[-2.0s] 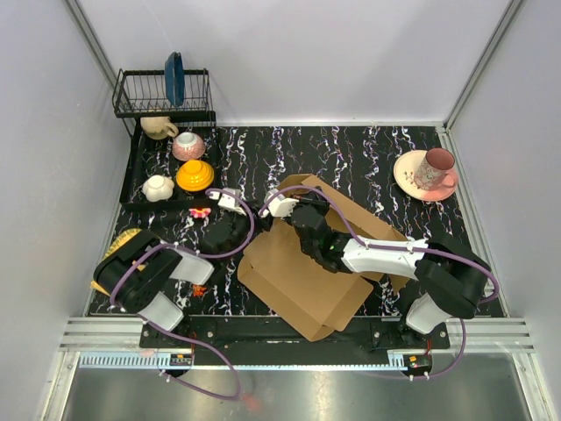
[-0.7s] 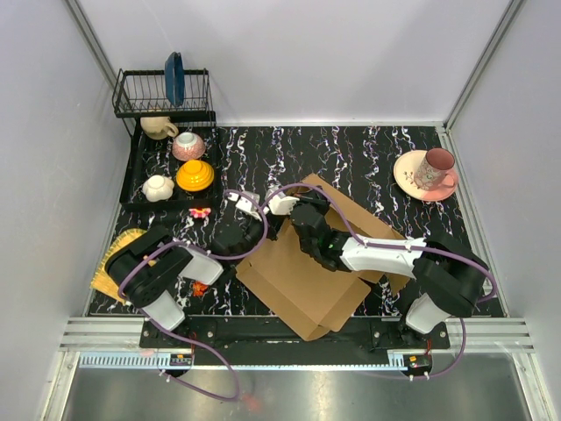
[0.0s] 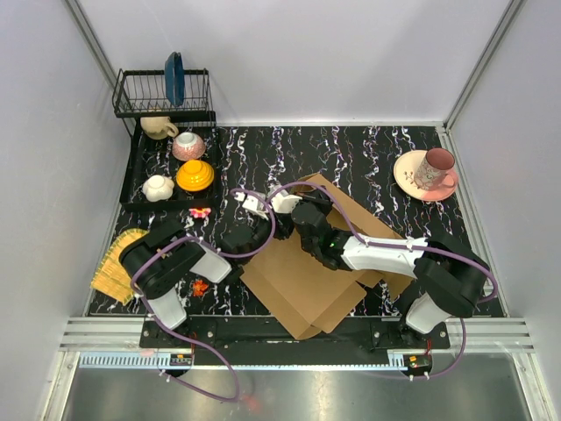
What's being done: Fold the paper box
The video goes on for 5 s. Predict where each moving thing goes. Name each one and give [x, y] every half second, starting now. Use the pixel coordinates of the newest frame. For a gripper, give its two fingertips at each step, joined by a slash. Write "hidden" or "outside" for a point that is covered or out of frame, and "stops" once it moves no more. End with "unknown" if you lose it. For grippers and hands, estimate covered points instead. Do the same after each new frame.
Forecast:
robot's left gripper: [290, 209]/[300, 212] [266, 216]/[280, 222] [255, 194]/[270, 195] [276, 198]/[288, 201] [285, 201]/[298, 207] [292, 201]/[308, 209] [303, 199]/[311, 203] [305, 200]/[308, 202] [308, 199]/[311, 201] [308, 201]/[312, 203] [299, 202]/[302, 203]
robot's right gripper: [322, 186]/[322, 186] [321, 187]/[321, 187] [320, 187]/[320, 187] [320, 187]/[320, 187] [319, 188]/[319, 188] [319, 188]/[319, 188] [318, 190]/[318, 190] [312, 204]/[319, 192] [313, 207]/[327, 190] [317, 221]/[335, 202] [318, 198]/[337, 180]

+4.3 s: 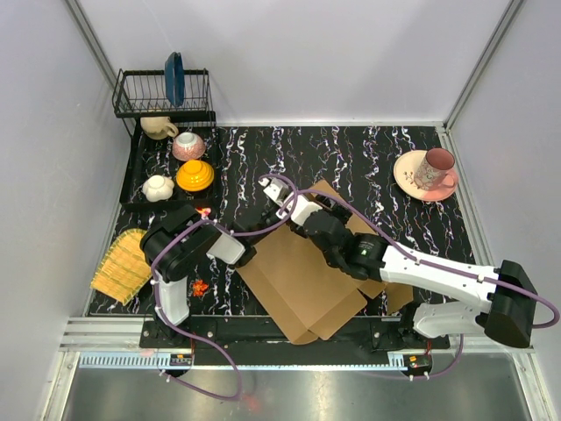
robot's left gripper: [310, 199]/[313, 201] [306, 203]/[309, 205] [297, 200]/[300, 202] [295, 203]/[299, 204] [287, 208]/[296, 211] [285, 197]/[301, 203] [296, 192]/[301, 194] [296, 193]/[296, 193] [280, 193]/[293, 197] [277, 191]/[293, 196] [282, 198]/[297, 202]
robot's right gripper: [317, 216]/[333, 199] [319, 216]/[336, 197] [319, 179]/[339, 162] [348, 158]/[361, 157] [318, 182]/[331, 179] [314, 182]/[327, 179] [311, 183]/[324, 180] [309, 182]/[321, 179] [305, 183]/[317, 179] stops

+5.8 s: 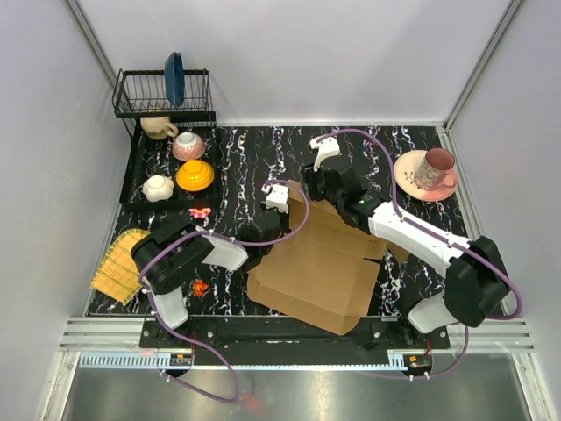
brown cardboard box: [320, 257] [320, 251] [317, 247] [312, 245] [314, 240] [313, 241] stops
robot's left gripper: [287, 206]/[287, 206] [278, 204]/[278, 204] [273, 205]/[273, 205] [269, 205]/[269, 205] [265, 205]/[265, 205] stops
robot's right gripper: [303, 183]/[316, 179] [303, 183]/[315, 180] [305, 188]/[321, 185] [361, 197]/[382, 199] [361, 235]/[376, 239] [357, 232]/[372, 237] [351, 221]/[360, 224] [333, 221]/[346, 224] [369, 189]/[388, 194] [381, 212]/[400, 220] [383, 213]/[388, 216]

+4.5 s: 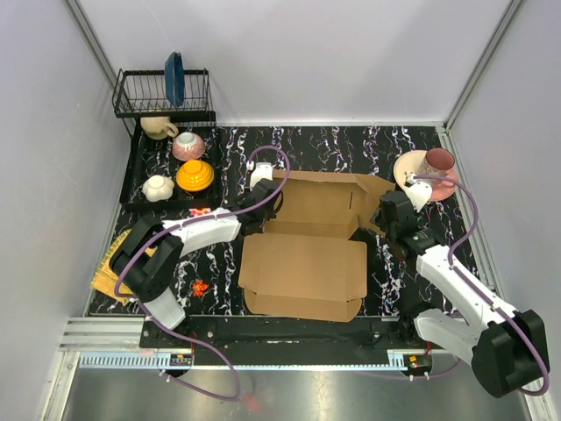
robot's right gripper: [382, 212]/[400, 220] [383, 213]/[388, 216] [378, 214]/[379, 214] [365, 219]/[365, 219] [351, 221]/[351, 221] [339, 224]/[349, 225] [345, 211]/[360, 211] [386, 205]/[395, 210] [382, 210]/[391, 216] [356, 205]/[366, 208] [344, 205]/[356, 209]

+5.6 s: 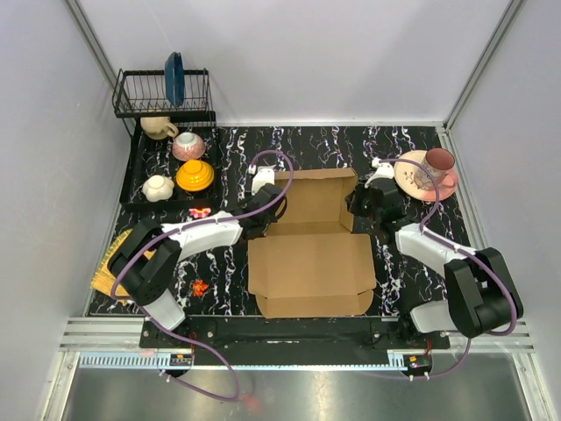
robot's left gripper: [265, 210]/[265, 210] [266, 212]/[266, 212] [267, 215]/[267, 215] [265, 216]/[265, 216] [264, 215]/[264, 215] [263, 204]/[265, 204] [265, 205]/[267, 205] [260, 203]/[262, 203] [260, 203]/[262, 203] [264, 199]/[265, 199] [262, 198]/[270, 199]
robot's right gripper: [348, 198]/[352, 198] [350, 199]/[354, 199] [353, 201]/[353, 201] [353, 203]/[353, 203] [352, 210]/[352, 210] [343, 196]/[348, 196] [335, 199]/[358, 200] [343, 204]/[370, 205] [343, 184]/[367, 192] [344, 168]/[366, 174] [340, 168]/[362, 175]

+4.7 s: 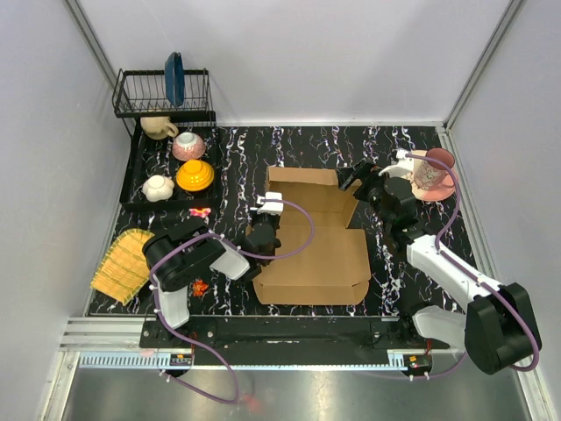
robot's left gripper: [265, 198]/[266, 198] [259, 199]/[272, 200] [254, 200]/[274, 201] [239, 188]/[264, 186] [246, 188]/[267, 183] [261, 187]/[267, 185] [262, 184]/[265, 183] stops
robot's right gripper: [339, 169]/[362, 176] [339, 181]/[362, 188] [339, 181]/[362, 188] [341, 185]/[362, 192] [342, 189]/[361, 196] [342, 191]/[361, 197] [343, 192]/[365, 199] [350, 188]/[370, 195] [351, 189]/[358, 192] stops

